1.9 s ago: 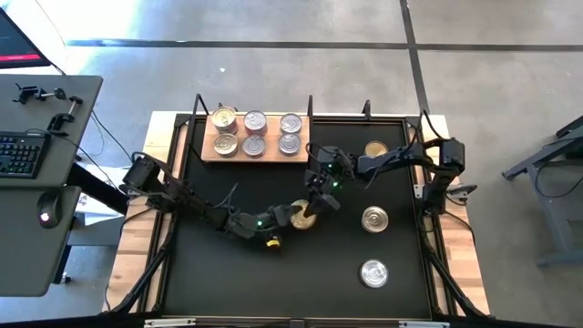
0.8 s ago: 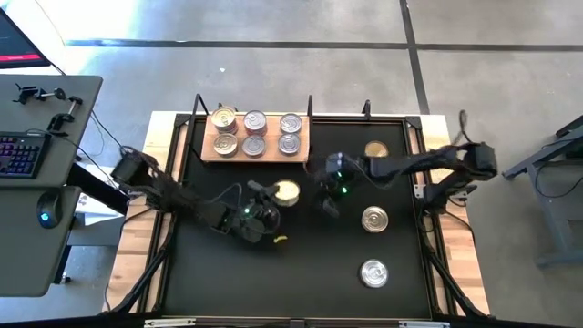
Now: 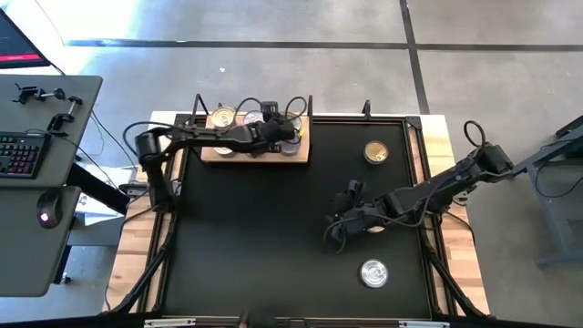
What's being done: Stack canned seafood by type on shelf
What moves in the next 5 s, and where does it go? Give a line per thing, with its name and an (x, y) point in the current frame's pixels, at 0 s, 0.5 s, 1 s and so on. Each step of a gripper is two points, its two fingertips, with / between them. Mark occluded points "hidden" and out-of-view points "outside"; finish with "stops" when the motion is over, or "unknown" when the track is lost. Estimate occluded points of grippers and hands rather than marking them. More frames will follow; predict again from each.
left gripper: (288, 121)/(290, 132) (289, 121)/(291, 132) (289, 121)/(292, 132) (288, 119)/(294, 131) (287, 117)/(296, 130) (282, 135)/(289, 147) (276, 157)/(281, 168) (273, 178)/(277, 187) (263, 186)/(266, 194) (249, 186)/(251, 194) (243, 186)/(245, 193)
right gripper: (326, 217)/(330, 225) (326, 215)/(329, 223) (325, 213)/(329, 221) (325, 213)/(329, 221) (325, 213)/(329, 221) (337, 213)/(340, 223) (350, 208)/(352, 219) (352, 180)/(356, 189) (357, 182)/(362, 192) (363, 205)/(370, 217) (363, 215)/(369, 228)

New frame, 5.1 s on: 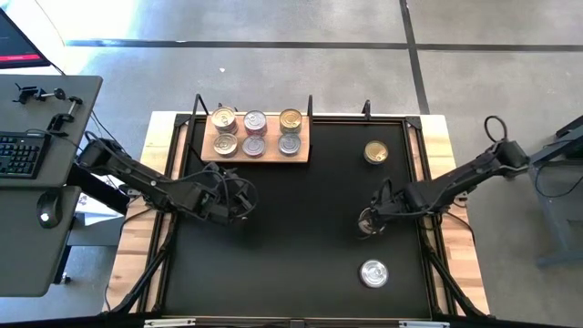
red can with pale gold lid: (371, 220) (302, 239) (274, 230) (255, 215) (236, 200) (237, 198) (238, 196) (239, 194) (243, 195) (244, 192) (244, 190)
left gripper: (243, 186)/(245, 193) (246, 189)/(244, 208) (242, 191)/(245, 209) (237, 192)/(245, 208) (231, 193)/(246, 206) (230, 192)/(246, 204) (230, 191)/(245, 202) (229, 190)/(245, 200) (234, 192)/(251, 203) (234, 191)/(249, 202) (234, 190)/(247, 200)
right gripper: (362, 216)/(368, 229) (316, 218)/(322, 222) (306, 215)/(311, 217) (305, 210)/(308, 213) (304, 206)/(306, 209) (302, 209)/(304, 211) (300, 211)/(302, 214) stops

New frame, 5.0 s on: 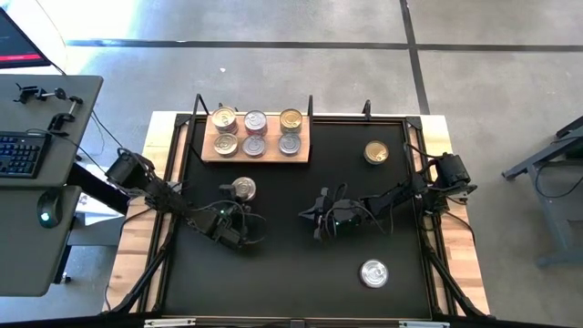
red can with pale gold lid: (244, 190) (247, 192) (248, 192) (248, 192) (246, 191) (244, 187) (244, 185) (244, 185) (245, 187) (248, 197) (257, 206)
left gripper: (234, 190)/(247, 200) (237, 191)/(250, 203) (237, 191)/(251, 202) (237, 192)/(251, 203) (236, 192)/(250, 203) (230, 194)/(244, 207) (229, 198)/(241, 210) (237, 191)/(252, 201) (236, 188)/(253, 196) (238, 196)/(254, 206) (249, 202)/(260, 216)
right gripper: (298, 214)/(300, 217) (297, 213)/(299, 216) (296, 213)/(298, 217) (283, 206)/(285, 216) (253, 190)/(256, 202) (248, 189)/(252, 201) (271, 197)/(273, 212) (297, 206)/(298, 222) (292, 195)/(292, 209) (290, 200)/(291, 214) (281, 206)/(282, 219)

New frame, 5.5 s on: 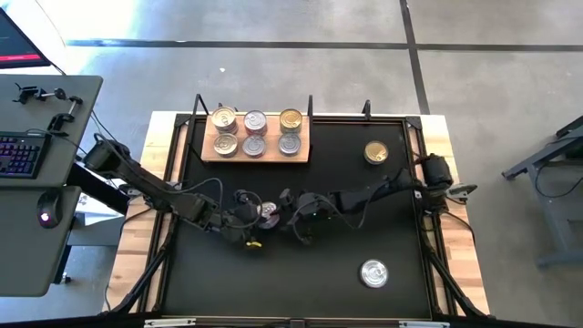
red can with pale gold lid: (267, 215) (265, 216) (263, 218) (265, 219) (257, 210) (235, 169) (224, 145) stops
left gripper: (261, 208)/(265, 225) (261, 209)/(263, 225) (261, 210)/(261, 226) (264, 210)/(265, 228) (256, 202)/(259, 219) (231, 164)/(241, 177) (216, 141)/(233, 151) (213, 137)/(234, 145) (224, 146)/(243, 157) (253, 169)/(263, 185) (279, 191)/(282, 210)
right gripper: (271, 212)/(274, 223) (269, 211)/(271, 224) (267, 210)/(268, 224) (267, 210)/(268, 225) (277, 208)/(277, 224) (298, 210)/(297, 227) (310, 208)/(305, 227) (312, 208)/(304, 227) (323, 218)/(318, 236) (348, 243)/(352, 259) (366, 263)/(377, 277)

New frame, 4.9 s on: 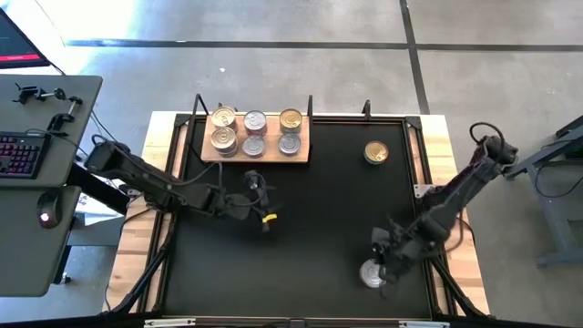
silver-lidded can: (373, 273) (361, 271) (302, 220) (290, 203) (288, 199) (281, 190) (267, 171) (259, 159) (255, 150) (252, 143) (252, 144)
left gripper: (276, 188)/(280, 208) (290, 202)/(292, 220) (289, 220)/(291, 241) (283, 198)/(287, 212) (280, 195)/(287, 208) (273, 187)/(281, 199) (259, 169)/(268, 180) (251, 156)/(262, 167) (247, 146)/(261, 156) (248, 143)/(263, 152) (266, 165)/(276, 177)
right gripper: (369, 263)/(380, 277) (356, 261)/(367, 278) (305, 214)/(309, 226) (307, 216)/(309, 220) (310, 219)/(312, 223) (312, 221)/(313, 225) (311, 221)/(313, 225) (317, 217)/(319, 221) (327, 209)/(329, 215) (339, 195)/(343, 203) (357, 161)/(367, 167)

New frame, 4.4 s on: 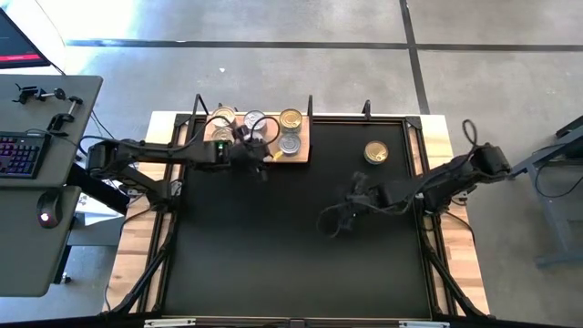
gold-lidded flat can: (375, 153) hidden (343, 184) (324, 198) (297, 200) (292, 200) (291, 195) (291, 189) (292, 176) (292, 147) (290, 141)
left gripper: (244, 138)/(261, 148) (262, 161)/(273, 172) (278, 181)/(283, 193) (281, 204)/(283, 218) (278, 204)/(281, 218) (281, 196)/(286, 211) (282, 192)/(290, 205) (282, 188)/(292, 198) (283, 176)/(293, 186) (284, 145)/(294, 157) (280, 139)/(291, 151)
right gripper: (335, 202)/(338, 210) (353, 168)/(362, 174) (345, 174)/(351, 183) (322, 196)/(326, 205) (293, 195)/(302, 204) (310, 200)/(314, 205) (316, 201)/(319, 204) (317, 200)/(320, 203) (318, 201)/(320, 204) (321, 203)/(324, 205) (322, 205)/(324, 207)

